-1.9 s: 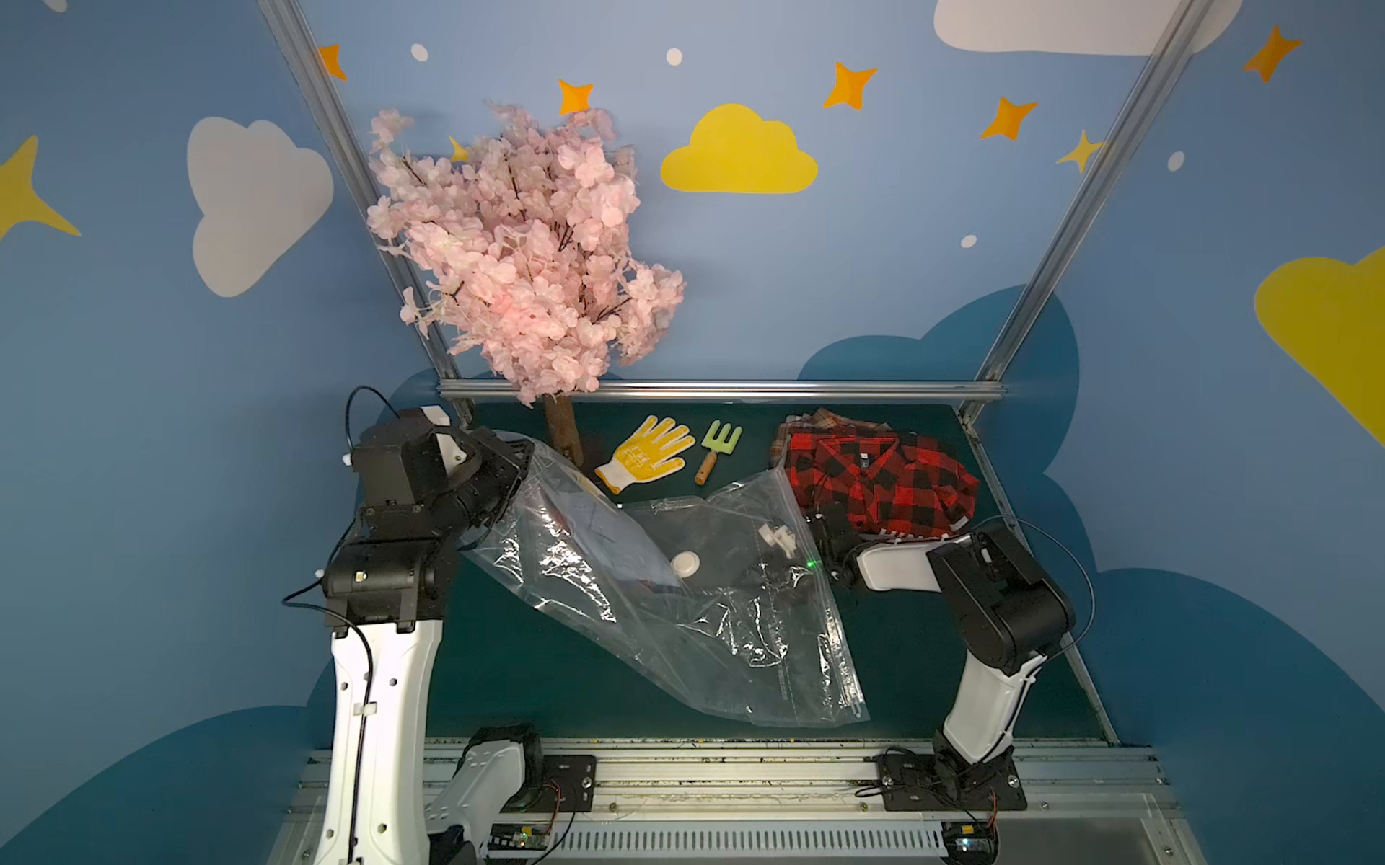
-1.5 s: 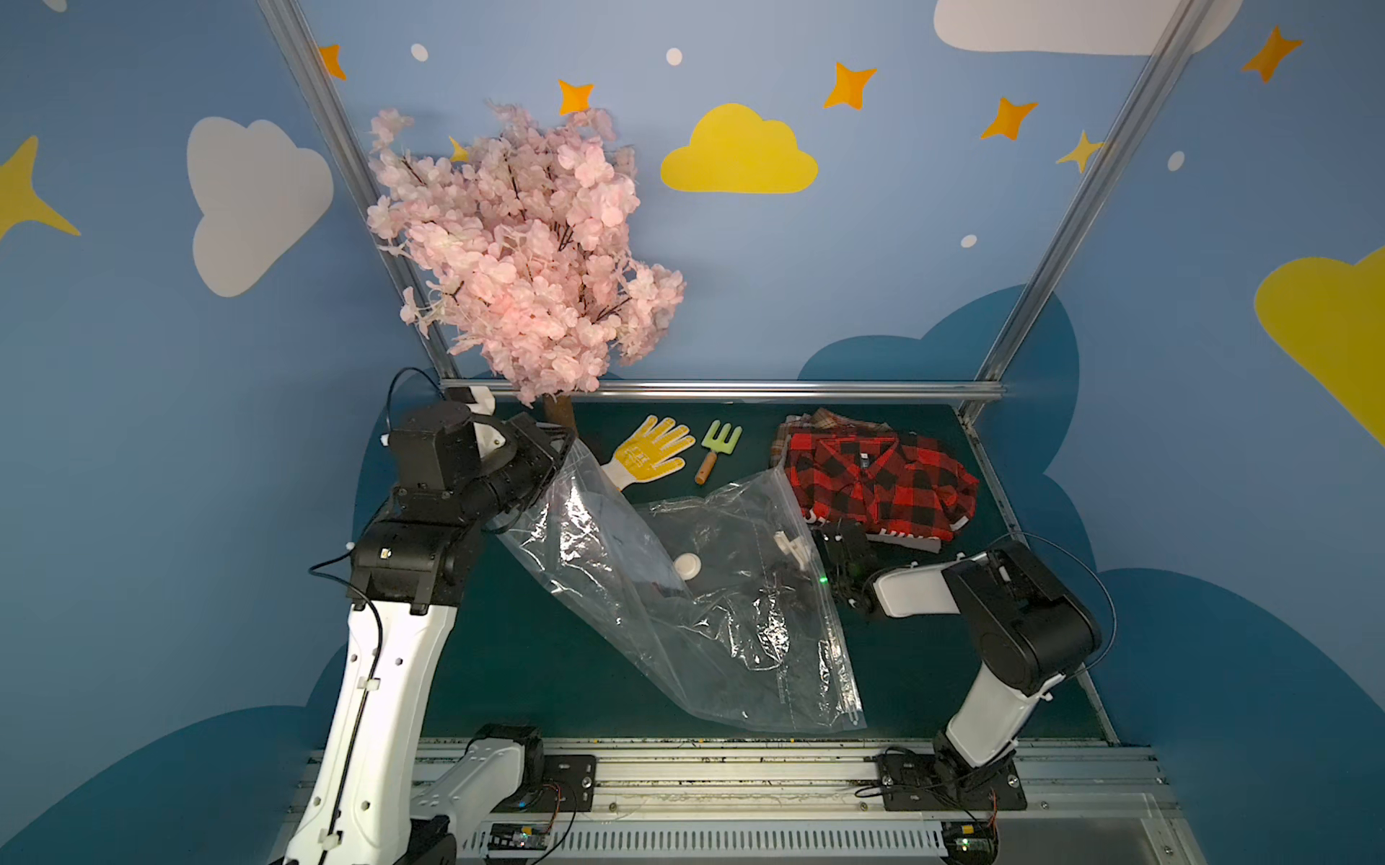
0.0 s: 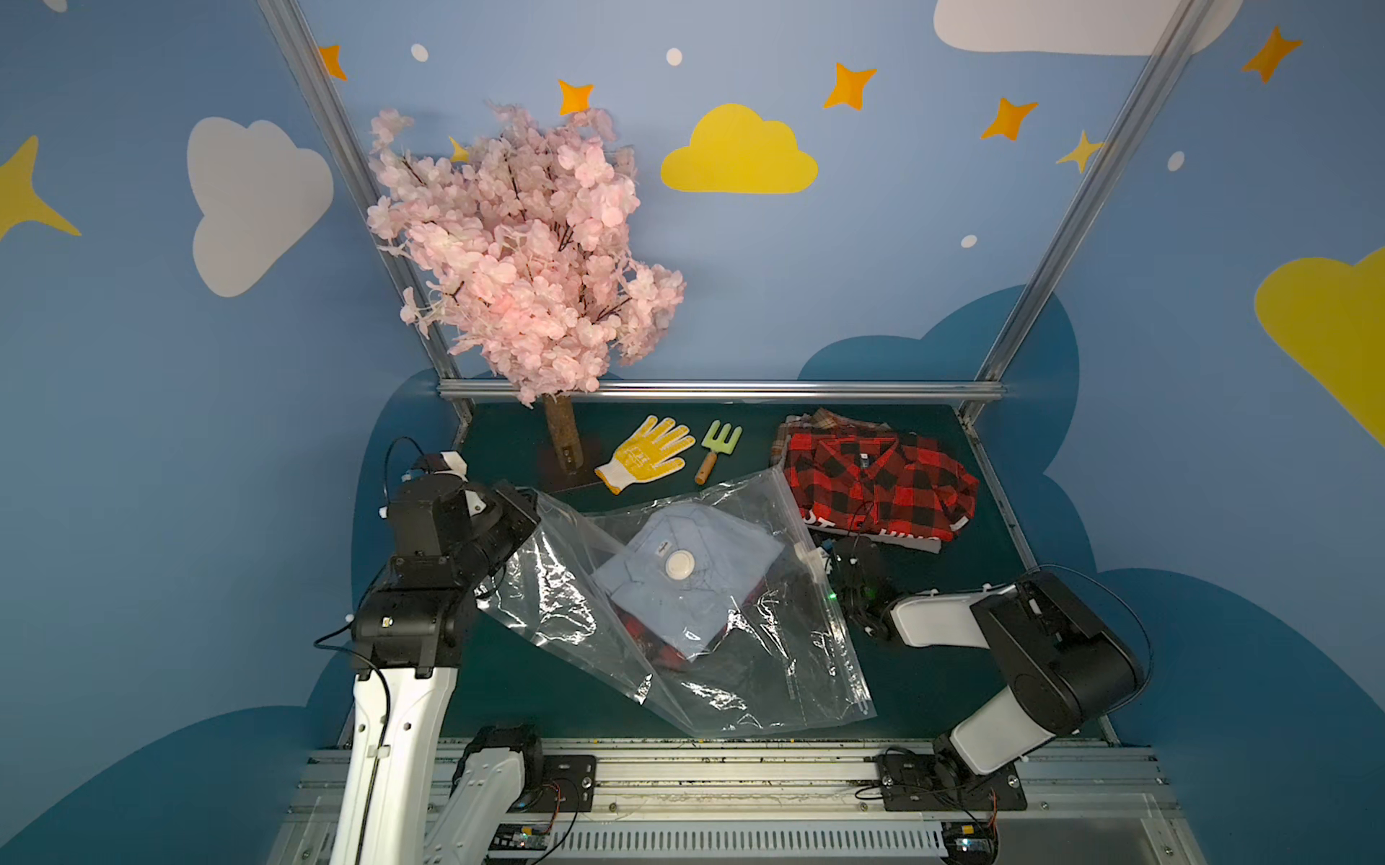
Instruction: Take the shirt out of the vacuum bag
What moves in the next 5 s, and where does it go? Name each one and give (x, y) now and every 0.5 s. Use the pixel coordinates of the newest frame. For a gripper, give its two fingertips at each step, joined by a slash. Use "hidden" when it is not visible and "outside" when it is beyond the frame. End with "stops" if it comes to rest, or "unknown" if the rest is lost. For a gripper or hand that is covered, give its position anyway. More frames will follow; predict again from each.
clear plastic vacuum bag: (690, 599) (682, 597) (675, 593) (664, 601) (648, 607) (634, 612) stops
light blue shirt: (688, 573) (686, 573) (684, 569) (684, 569) (683, 570) (684, 572) (697, 580) (713, 589) (742, 605) stops
red and black plaid shirt: (686, 595) (679, 595) (673, 590) (677, 590) (676, 592) (677, 594) (688, 600) (702, 608) (728, 622) (739, 625) (740, 623)
robot's left gripper: (531, 492)/(531, 492) (508, 505)/(508, 505) (505, 488)/(505, 488) (498, 564)/(524, 524) (532, 558)/(558, 514) (542, 608)/(572, 562) (530, 621)/(558, 574) (529, 615)/(555, 568) (528, 610)/(553, 563) stops
robot's right gripper: (759, 595)/(774, 606) (760, 609)/(778, 618) (762, 615)/(781, 624) (768, 582)/(786, 592) (760, 574)/(776, 585) (755, 556)/(768, 566) (767, 570)/(767, 570) (794, 590)/(794, 590) (834, 632)/(836, 634) (838, 604)/(838, 604) (836, 611)/(845, 617)

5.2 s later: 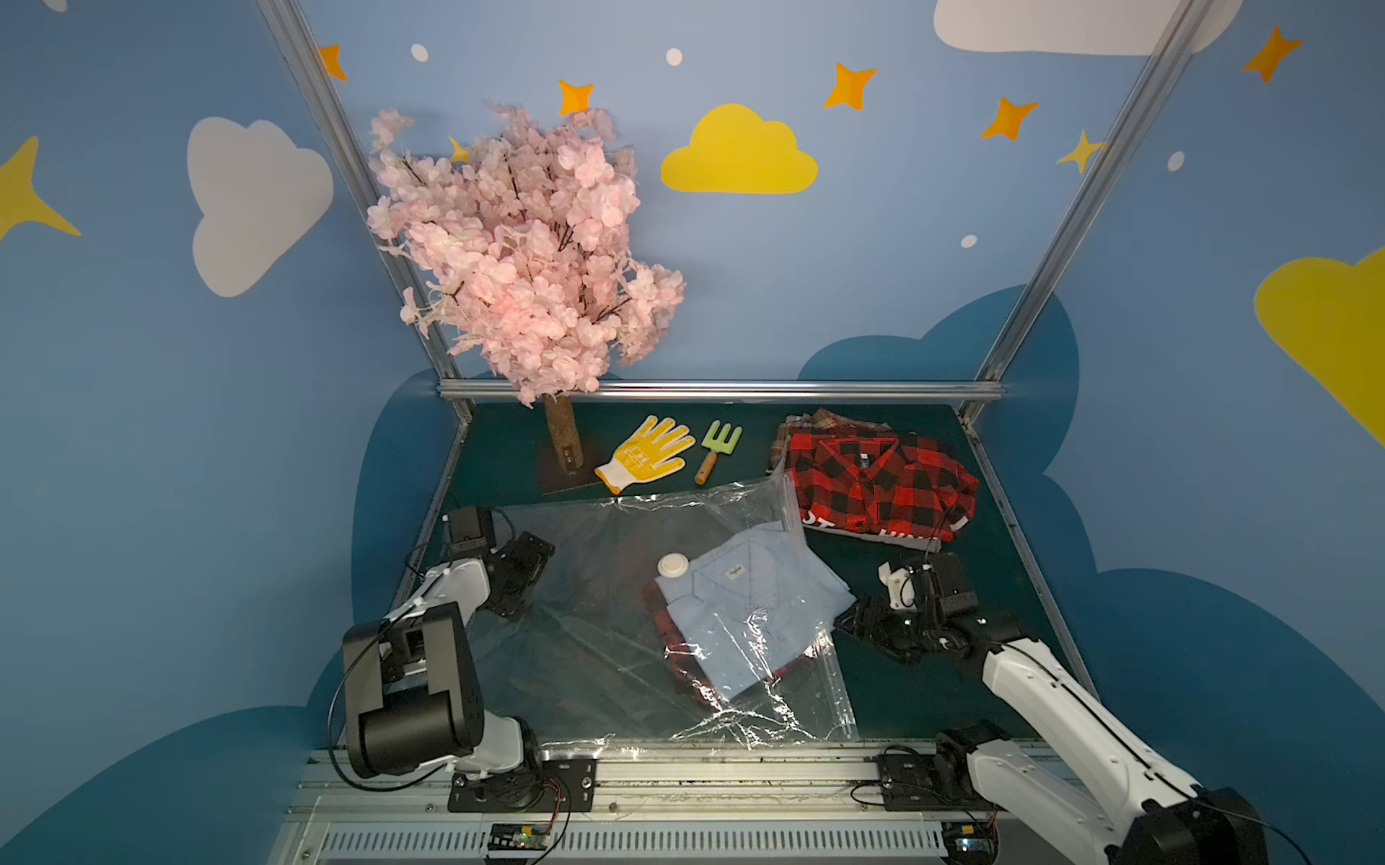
light blue shirt: (753, 603) (755, 603) (755, 603) (757, 601) (778, 579) (818, 536) (830, 463) (830, 427) (853, 461) (862, 472) (863, 476)
robot's right gripper: (838, 620)/(864, 634) (837, 560)/(859, 579) (814, 573)/(829, 593) (815, 577)/(815, 577) (819, 548)/(819, 548) (834, 494)/(834, 494) (853, 413)/(853, 414) (851, 373)/(851, 374) (904, 438)/(904, 439) (921, 476)/(924, 480) (935, 492)/(957, 513)

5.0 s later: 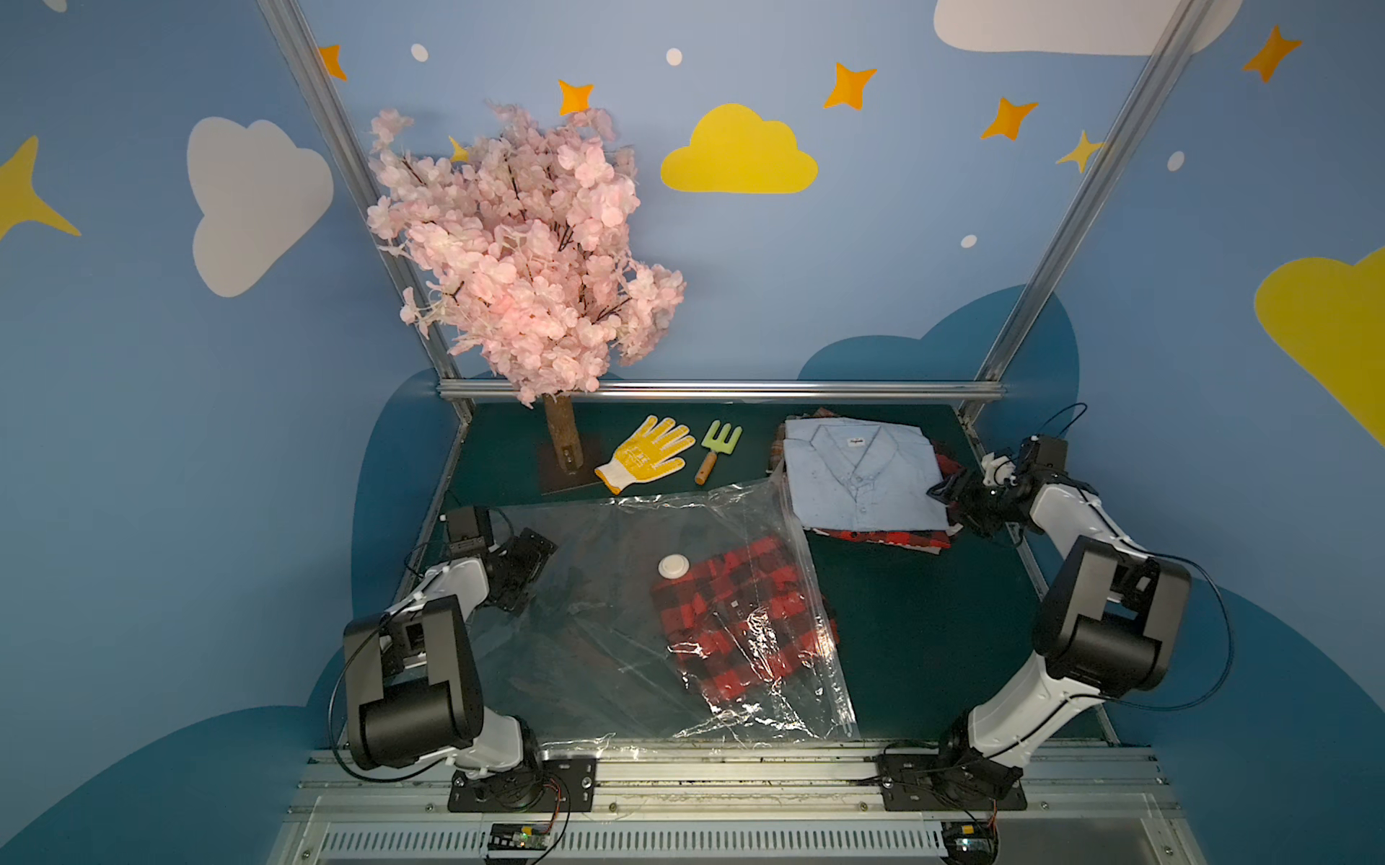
robot's left gripper: (533, 592)/(555, 550) (533, 591)/(556, 549) (578, 589)/(609, 552) (623, 605)/(655, 580) (652, 594)/(679, 574) (664, 586)/(689, 568) (668, 585)/(693, 567) stops
robot's right gripper: (931, 491)/(953, 512) (919, 484)/(941, 503) (833, 602)/(852, 619) (816, 622)/(832, 638) (806, 621)/(821, 635) (806, 638)/(816, 645) (817, 637)/(819, 639) (825, 627)/(833, 632) (835, 631)/(855, 642) (831, 643)/(851, 660) (818, 648)/(836, 667)

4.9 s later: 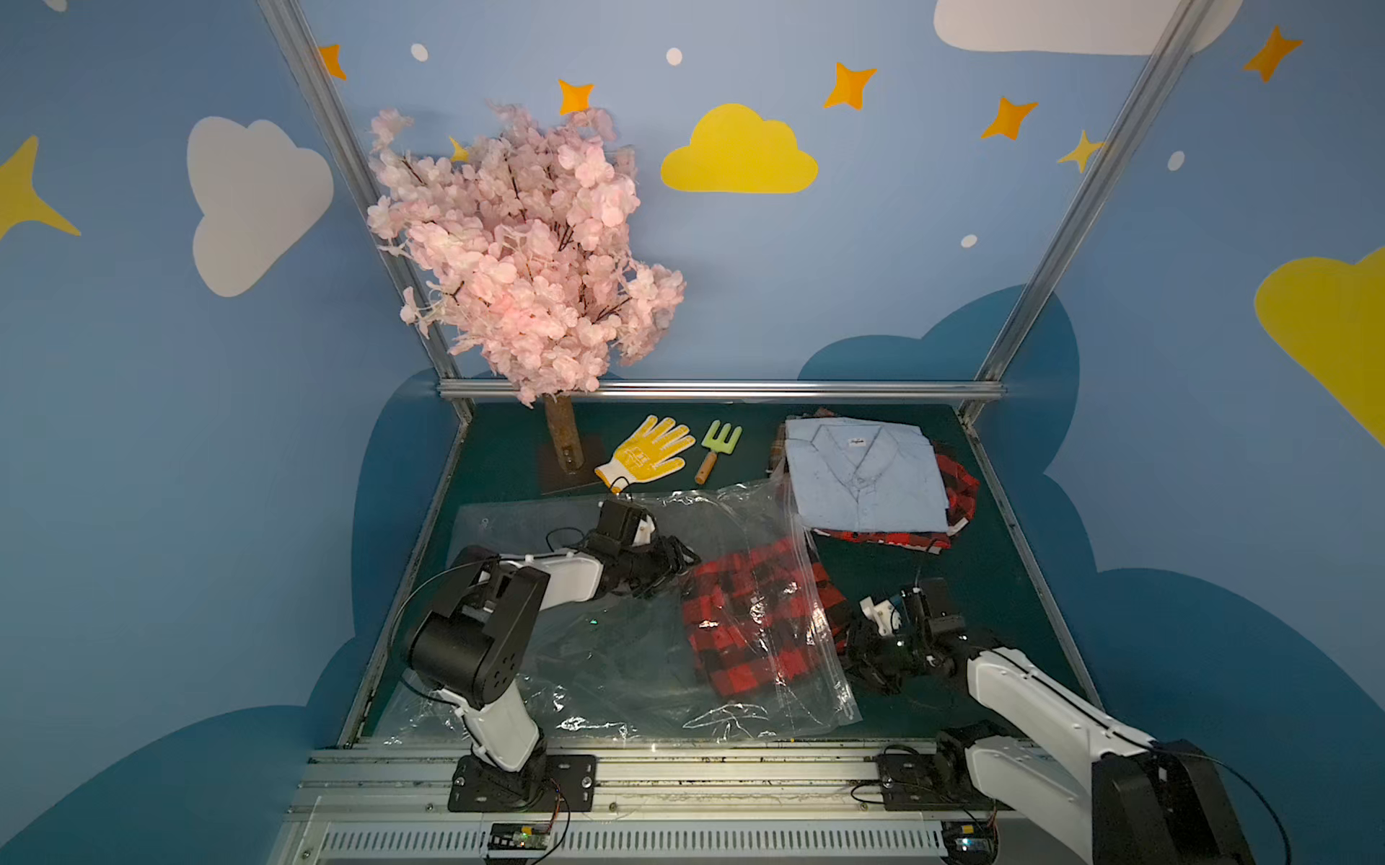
red and black plaid shirt: (764, 614) (760, 605) (760, 603) (803, 599) (847, 580) (873, 507) (833, 452) (842, 452) (854, 459) stops
robot's right gripper: (820, 651)/(838, 670) (805, 612)/(821, 627) (812, 613)/(814, 615) (843, 608)/(845, 610) (877, 575)/(880, 576) (896, 480)/(899, 481) (848, 400)/(850, 401) (867, 409)/(869, 410) (902, 464)/(904, 466) (921, 486)/(940, 506) (930, 482)/(958, 508)

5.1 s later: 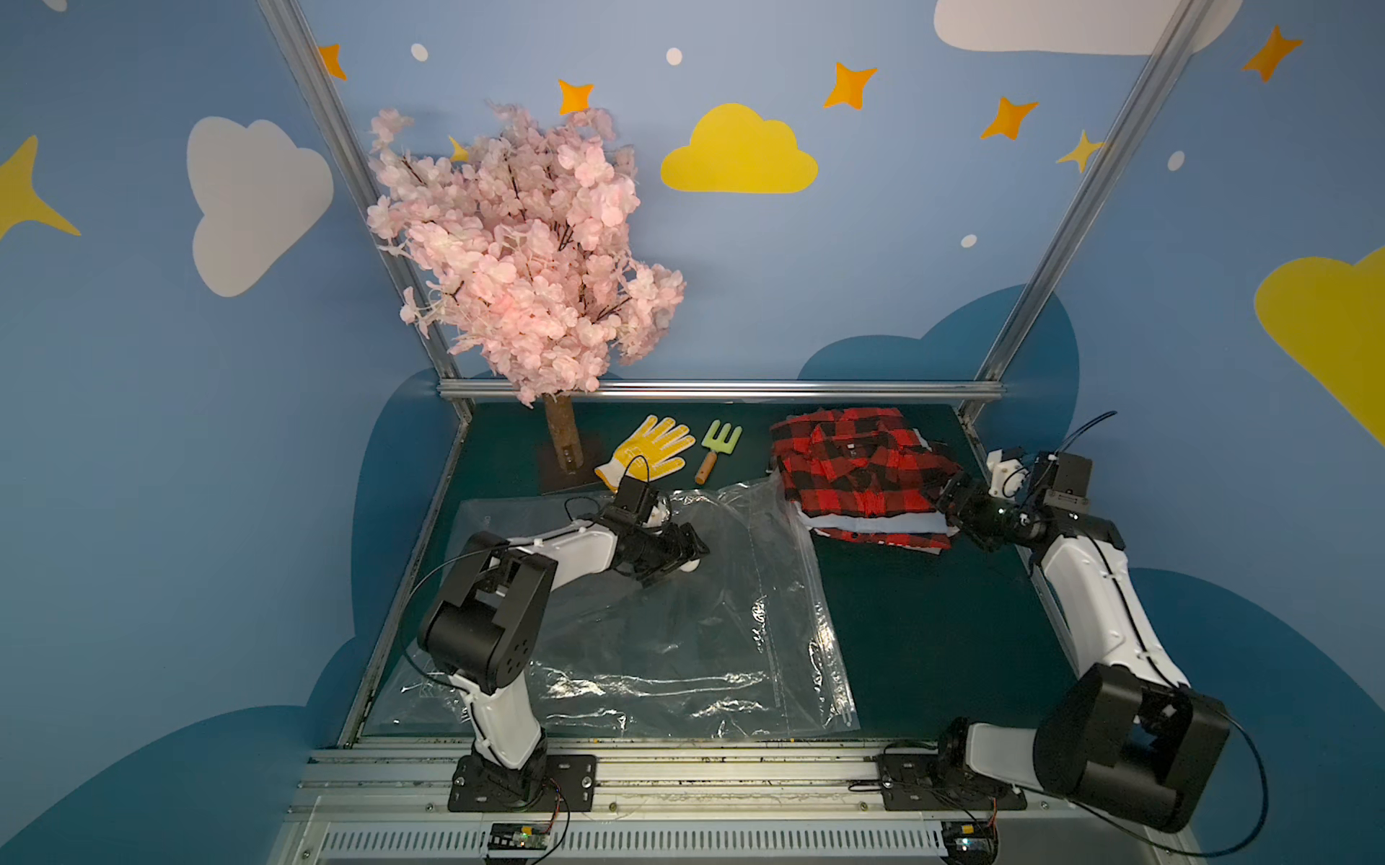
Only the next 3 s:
robot's left gripper: (674, 571)/(706, 552) (615, 538)/(658, 516) (546, 539)/(590, 514) (513, 542)/(564, 528) (528, 530)/(578, 526) stops
robot's right gripper: (922, 489)/(951, 514) (884, 517)/(915, 530) (888, 531)/(927, 545) (883, 545)/(929, 552) (877, 519)/(925, 519) stops

